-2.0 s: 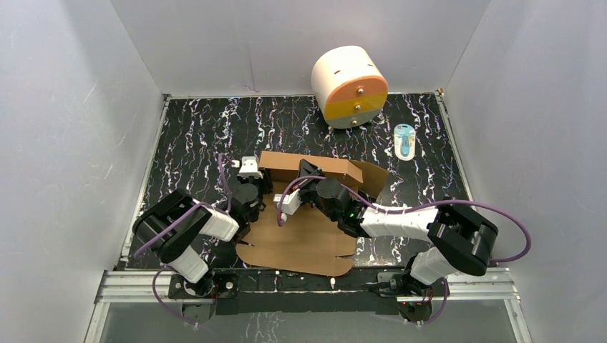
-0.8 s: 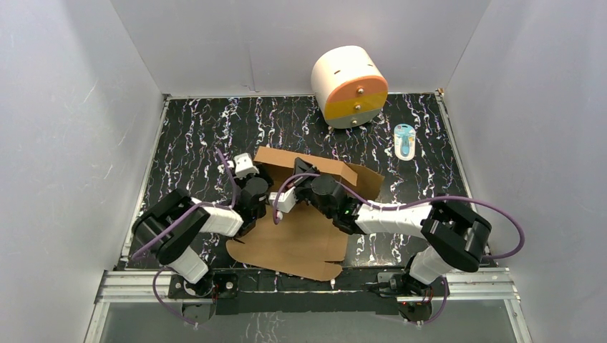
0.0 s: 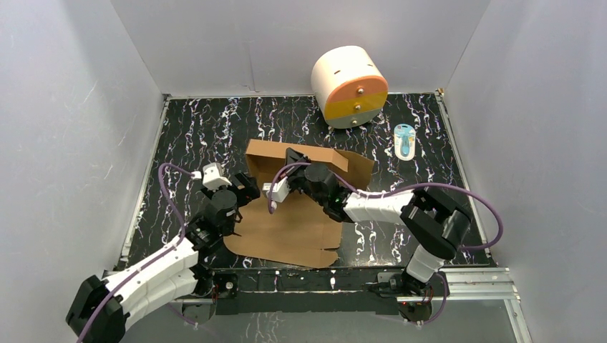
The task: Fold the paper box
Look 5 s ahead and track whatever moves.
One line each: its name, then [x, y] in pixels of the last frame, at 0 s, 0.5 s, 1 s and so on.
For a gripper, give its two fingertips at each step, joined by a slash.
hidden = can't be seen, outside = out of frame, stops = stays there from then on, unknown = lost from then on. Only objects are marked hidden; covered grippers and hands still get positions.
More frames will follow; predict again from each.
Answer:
brown cardboard box: [292, 201] [292, 202] [297, 214] [298, 218] [298, 218] [295, 212] [284, 200] [274, 199] stops
robot's left gripper: [232, 184]/[254, 176] [243, 185]/[265, 179] [262, 184]/[282, 177] [266, 183]/[285, 176] [278, 172]/[291, 161] [292, 159]/[294, 154] [279, 142]/[279, 141] [251, 148]/[252, 143] [247, 164]/[261, 153] [269, 183]/[285, 177] [298, 181]/[317, 179]
robot's right gripper: [287, 150]/[287, 150] [293, 155]/[293, 139] [308, 171]/[320, 146] [309, 187]/[319, 162] [312, 172]/[332, 149] [322, 169]/[345, 150] [326, 165]/[351, 147] [338, 156]/[363, 141] [341, 162]/[362, 151] [340, 167]/[352, 159] [341, 171]/[344, 169]

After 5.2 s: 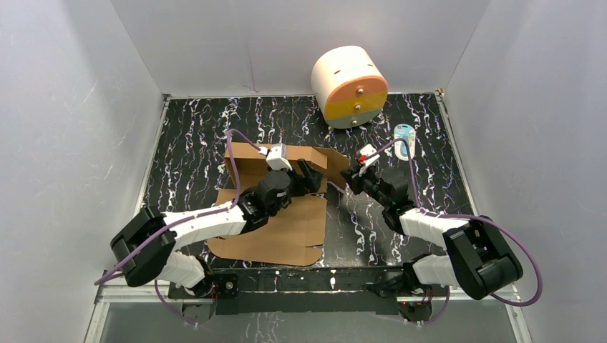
brown cardboard box: [273, 203] [274, 202] [273, 199] [270, 194] stops
robot's left gripper: [303, 175]/[322, 172] [308, 166]/[326, 162] [304, 164]/[318, 160] [301, 163]/[308, 162] [289, 172]/[304, 173] [294, 190]/[315, 196] [301, 185]/[323, 193] [293, 182]/[310, 185] [289, 189]/[305, 189] [291, 188]/[308, 187] [298, 189]/[321, 194]

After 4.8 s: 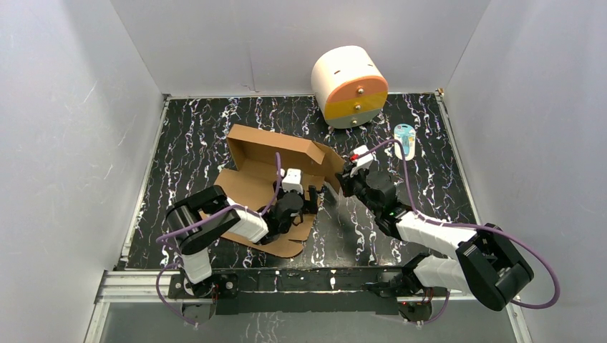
robot's left gripper: [295, 191]/[317, 194] [300, 183]/[323, 188] [296, 179]/[311, 181] [289, 183]/[301, 182] [292, 184]/[304, 182] [294, 183]/[305, 181] [292, 187]/[307, 185] [281, 176]/[299, 168] [262, 166]/[269, 151] [259, 156]/[260, 148] [261, 152]/[261, 151]
robot's right gripper: [336, 172]/[336, 172] [335, 173]/[335, 173] [334, 175]/[334, 175] [332, 177]/[332, 177] [329, 179]/[329, 179] [314, 175]/[315, 175] stops

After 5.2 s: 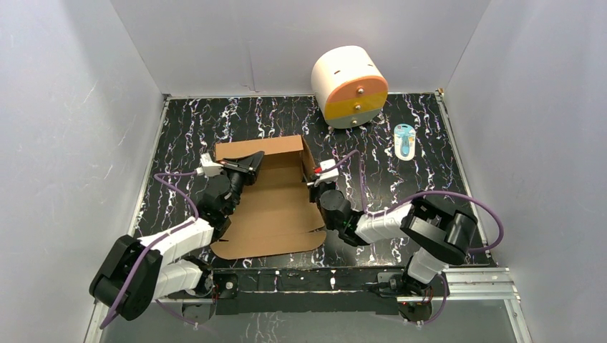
brown cardboard box: [269, 198] [274, 202] [275, 204] [275, 204] [275, 204] [275, 204] [275, 204] [275, 203] [275, 203] [279, 201] [286, 201]
robot's left gripper: [263, 152]/[263, 151] [266, 158]/[266, 157] [264, 162]/[264, 161] [263, 162]/[264, 162] [263, 163]/[263, 162] [263, 163]/[263, 162] [263, 162]/[263, 161] [267, 161]/[267, 160] [271, 160]/[271, 159] [272, 160]/[272, 160] [277, 172]/[279, 164]
robot's right gripper: [310, 174]/[311, 174] [306, 175]/[308, 174] [303, 180]/[310, 177] [308, 174]/[321, 165] [318, 174]/[329, 163] [325, 163]/[339, 150] [315, 177]/[327, 162] [304, 172]/[315, 156] [300, 167]/[311, 152] [303, 158]/[309, 151] [308, 154]/[312, 149]

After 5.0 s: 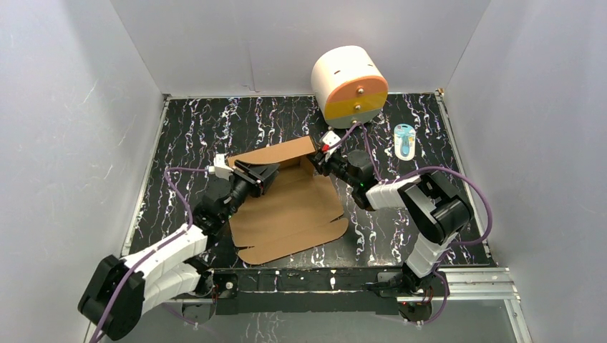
brown cardboard box: [285, 201] [295, 207] [297, 208] stops
robot's left gripper: [277, 171]/[278, 164] [265, 172]/[279, 163] [265, 147]/[289, 144] [284, 149]/[303, 147] [285, 153]/[299, 149] [287, 153]/[299, 148] [288, 154]/[300, 149] [288, 153]/[299, 148] [288, 152]/[298, 147] [280, 155]/[294, 150] [265, 146]/[286, 146]
robot's right gripper: [307, 154]/[312, 149] [310, 154]/[313, 151] [308, 155]/[311, 153] [307, 157]/[310, 153] [305, 160]/[308, 156] [302, 158]/[306, 154] [302, 153]/[304, 151] [304, 150]/[305, 149] [304, 149]/[306, 147] [298, 152]/[312, 144] [311, 157]/[333, 144]

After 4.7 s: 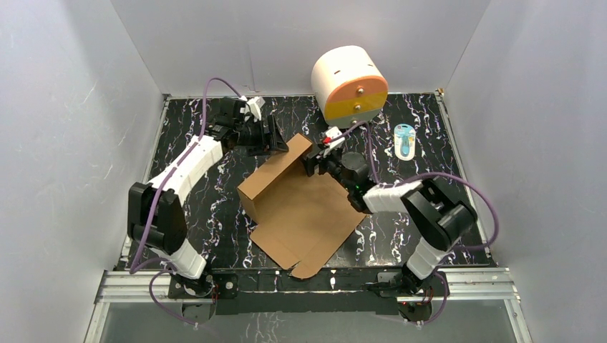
brown cardboard box: [301, 206] [301, 206] [303, 206] [305, 206] [299, 195] [289, 188] [282, 186] [282, 188] [281, 191] [287, 185] [292, 180]
robot's left gripper: [271, 153]/[287, 149] [275, 155]/[297, 161] [273, 160]/[290, 172] [274, 159]/[277, 161] [252, 153]/[254, 154] [241, 184]/[243, 184] [244, 193]/[256, 189] [213, 163]/[241, 156] [189, 163]/[217, 155] [184, 164]/[212, 155] [189, 160]/[218, 153]
robot's right gripper: [301, 155]/[318, 143] [324, 163]/[347, 152] [339, 174]/[363, 165] [343, 174]/[368, 165] [338, 155]/[364, 144] [327, 149]/[352, 135] [318, 153]/[340, 139] [286, 157]/[307, 138] [286, 152]/[296, 141] [289, 148]/[289, 148] [291, 140]/[291, 139]

